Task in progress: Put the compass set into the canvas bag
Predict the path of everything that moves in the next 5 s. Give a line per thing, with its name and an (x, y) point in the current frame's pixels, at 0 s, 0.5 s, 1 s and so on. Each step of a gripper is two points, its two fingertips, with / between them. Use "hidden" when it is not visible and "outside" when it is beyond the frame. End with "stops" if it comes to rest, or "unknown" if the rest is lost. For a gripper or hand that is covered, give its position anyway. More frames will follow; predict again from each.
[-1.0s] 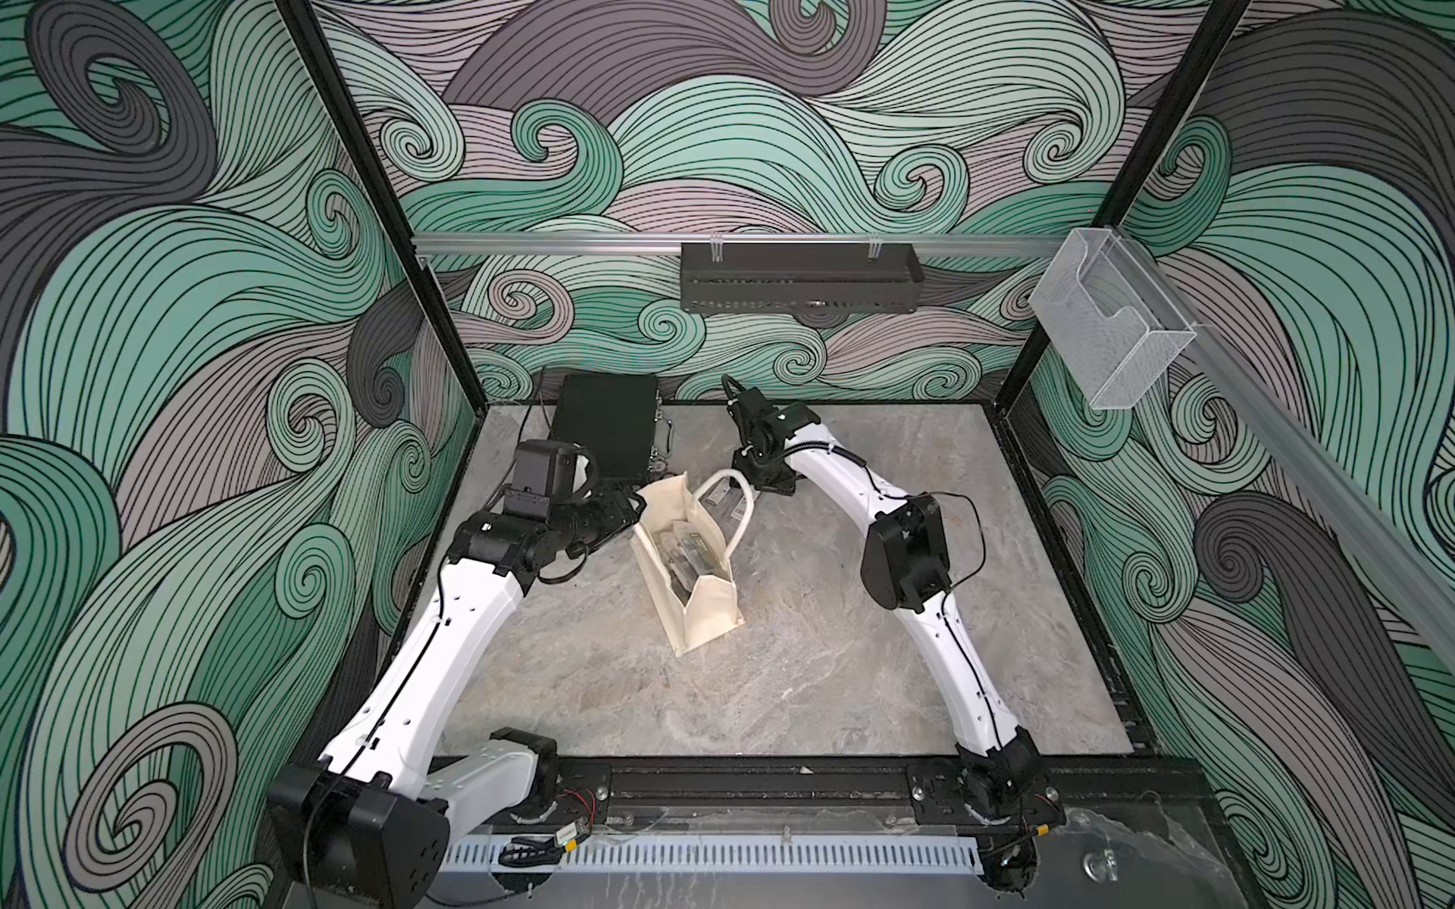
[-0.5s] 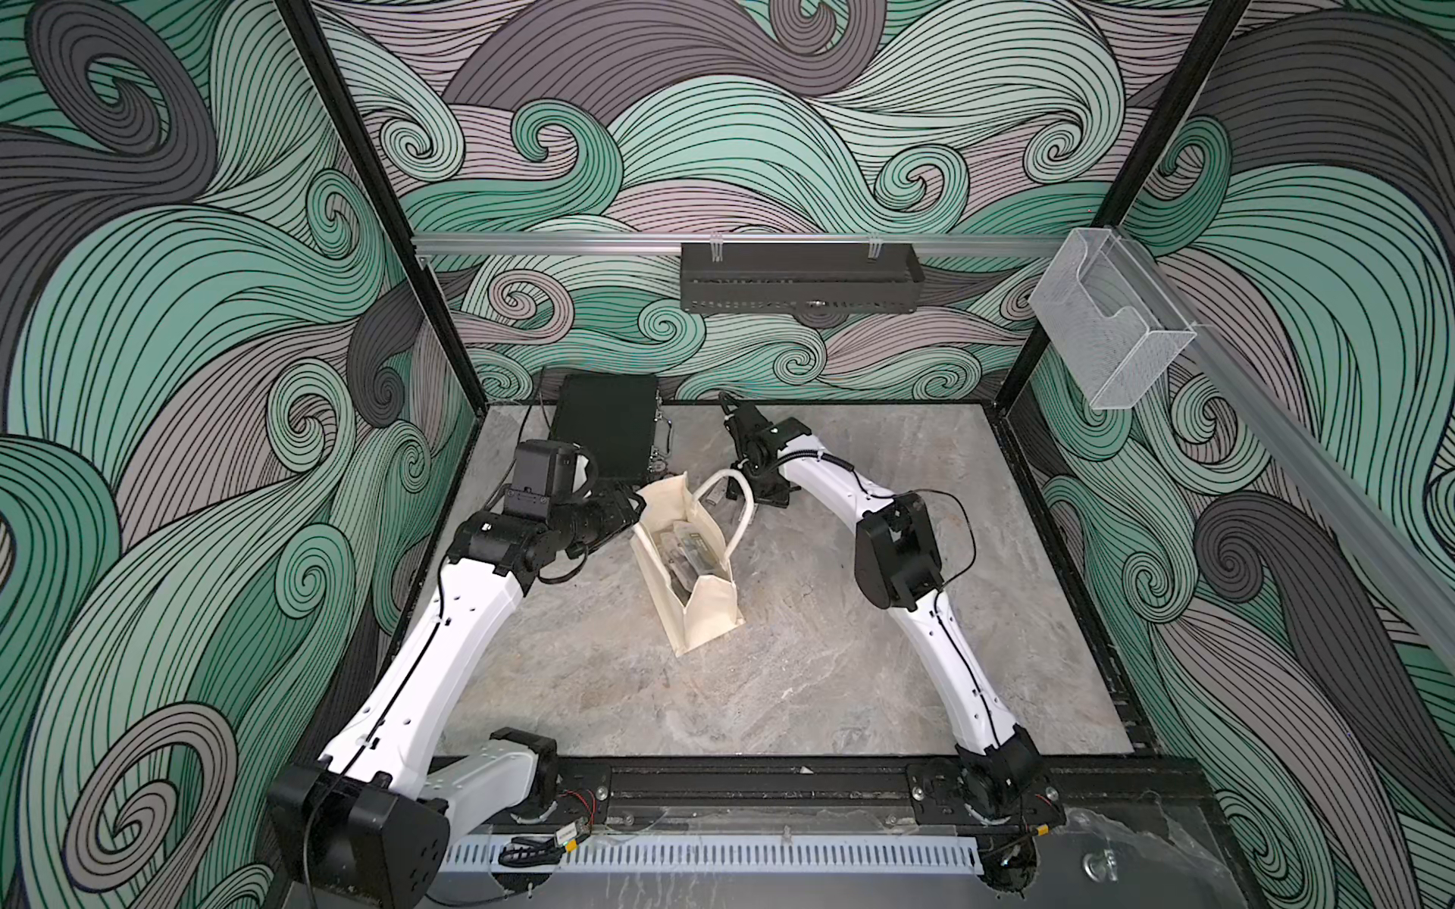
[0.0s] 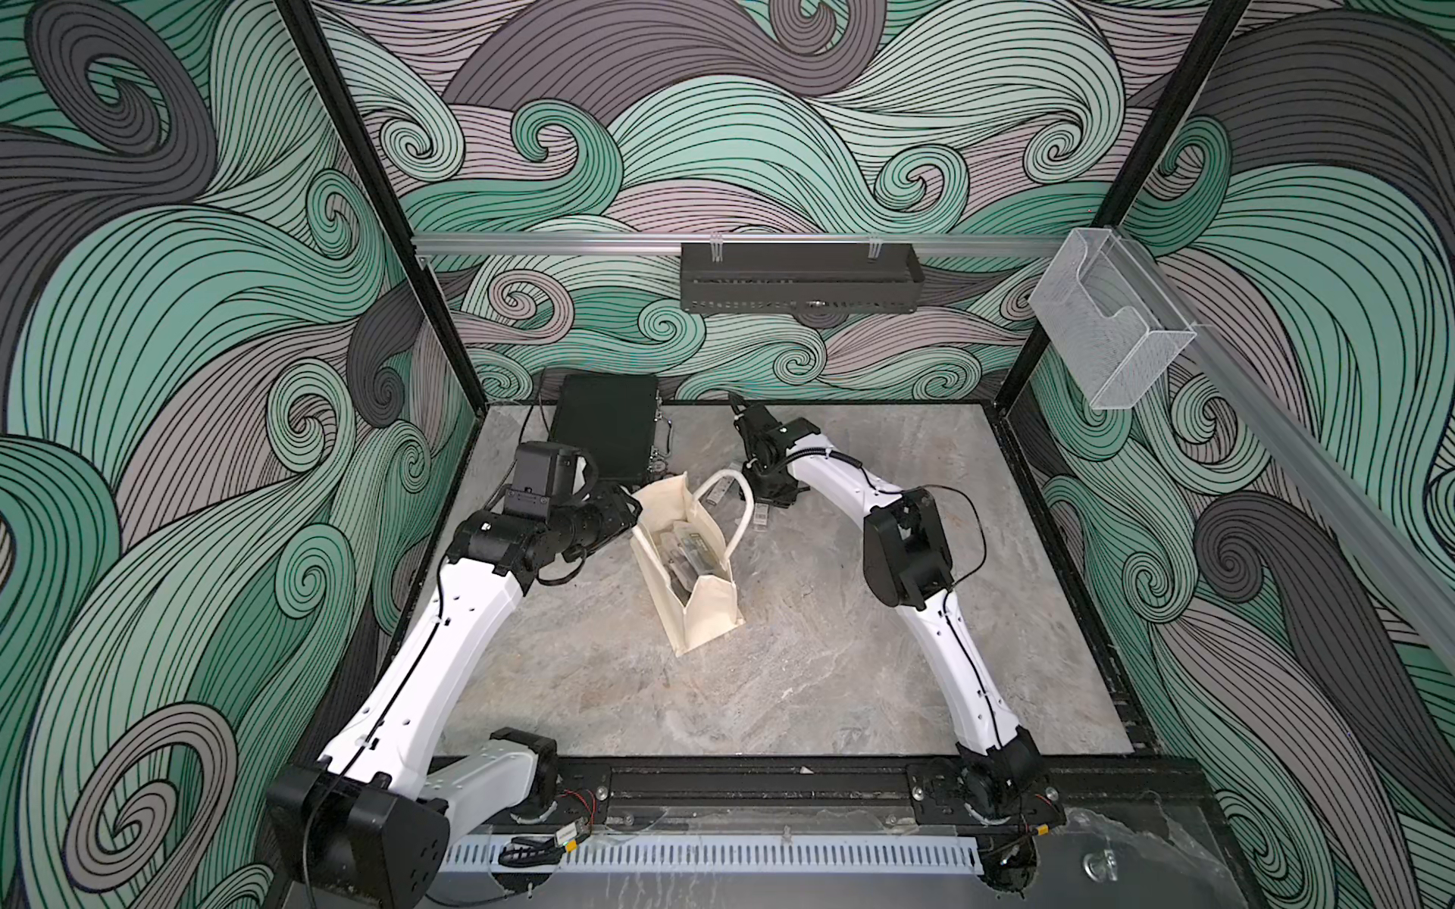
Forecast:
cream canvas bag: (689, 564) (689, 564) (689, 564) (689, 564) (689, 564) (689, 564) (689, 564) (689, 564) (679, 567) (636, 582) (630, 586)
clear compass set case: (762, 507) (791, 489) (735, 444) (702, 504) (700, 550) (689, 552) (689, 552) (689, 552) (663, 560) (620, 578) (609, 582)
robot's left gripper: (614, 524)/(640, 507) (605, 522)/(632, 506) (602, 520)/(630, 505) (596, 522)/(624, 506) (596, 527)/(625, 511) (603, 529)/(631, 514) (605, 521)/(633, 506) (628, 518)/(642, 512) (611, 527)/(613, 526) (570, 538)/(571, 537) (564, 541)/(580, 533)
robot's right gripper: (751, 498)/(772, 502) (779, 471)/(802, 474) (758, 428)/(784, 428) (660, 493)/(683, 482) (676, 532)/(698, 521) (663, 498)/(704, 482) (768, 384)/(816, 390) (738, 454)/(777, 459) (720, 482)/(758, 485) (712, 479)/(749, 484) (716, 490)/(750, 492)

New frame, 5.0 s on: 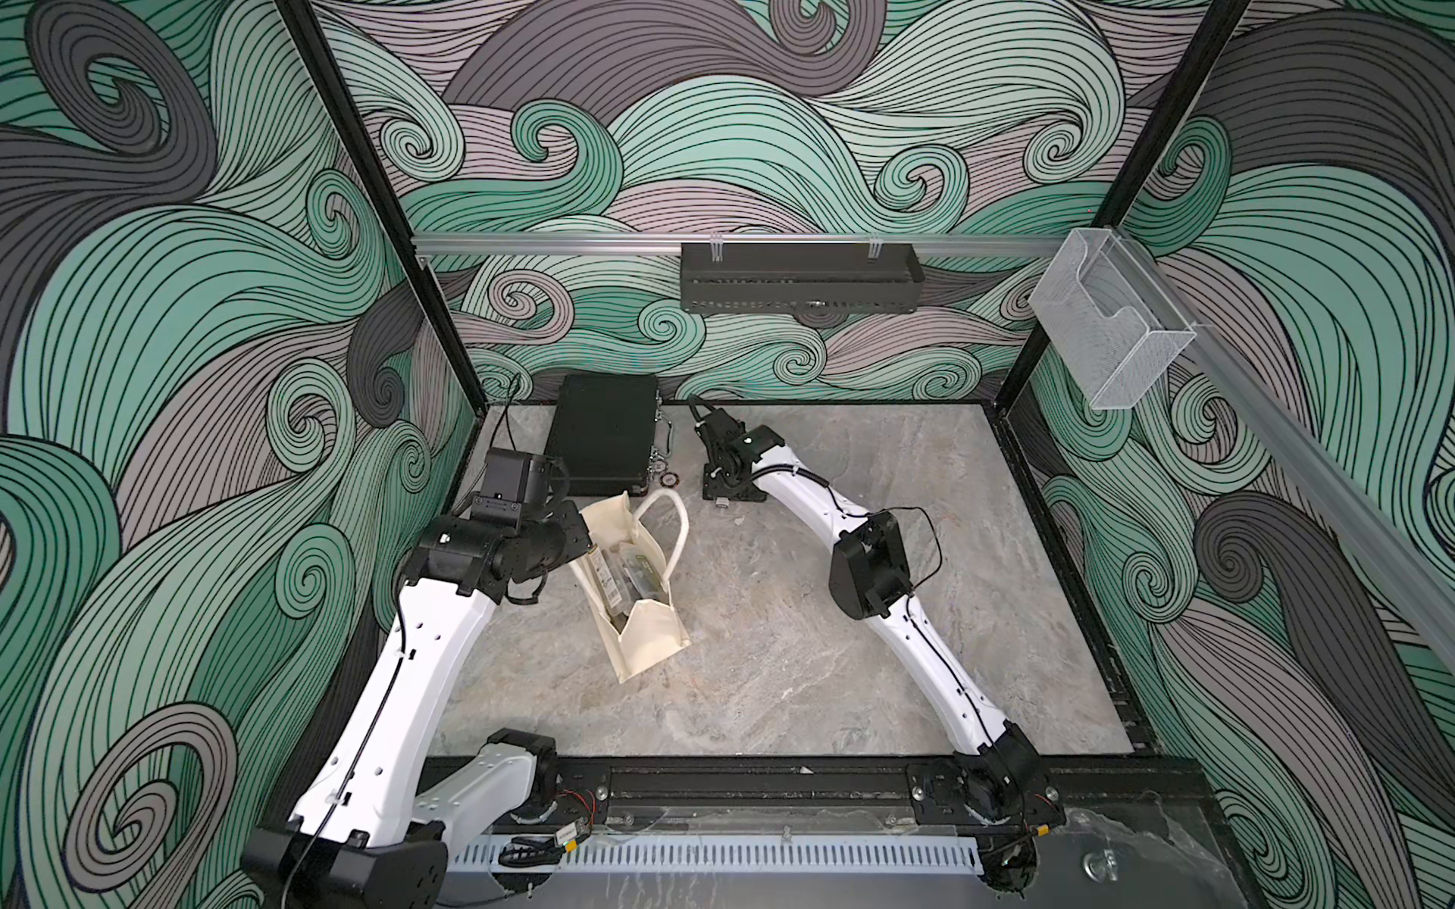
cream canvas bag: (630, 586) (630, 586) (630, 586) (630, 586) (630, 586) (630, 586) (630, 586) (655, 578) (718, 556) (734, 550) (734, 550)
clear compass set case: (609, 582) (609, 582) (609, 582) (609, 582) (609, 582) (609, 582) (609, 582) (637, 572) (705, 547) (723, 541) (723, 541)
clear compass set case: (721, 493) (733, 495) hidden (648, 468) (636, 558) (635, 572) (637, 568) (663, 562) (730, 547) (748, 543) (748, 543)
robot's left gripper: (565, 541)/(580, 533) (552, 543)/(579, 530) (526, 546)/(558, 529) (526, 537)/(558, 522) (526, 542)/(559, 527) (541, 548)/(573, 534) (562, 545)/(576, 538) (600, 532)/(602, 531) (669, 489)/(678, 486) (580, 460)/(640, 448) (504, 556)/(563, 544)
robot's right gripper: (715, 490)/(750, 492) (728, 494)/(750, 494) (733, 445)/(758, 443) (639, 504)/(665, 490) (619, 560)/(642, 546) (613, 550)/(653, 527) (671, 496)/(704, 482) (700, 513)/(703, 513) (781, 513)/(811, 509) (860, 459)/(927, 456) (938, 552)/(999, 562)

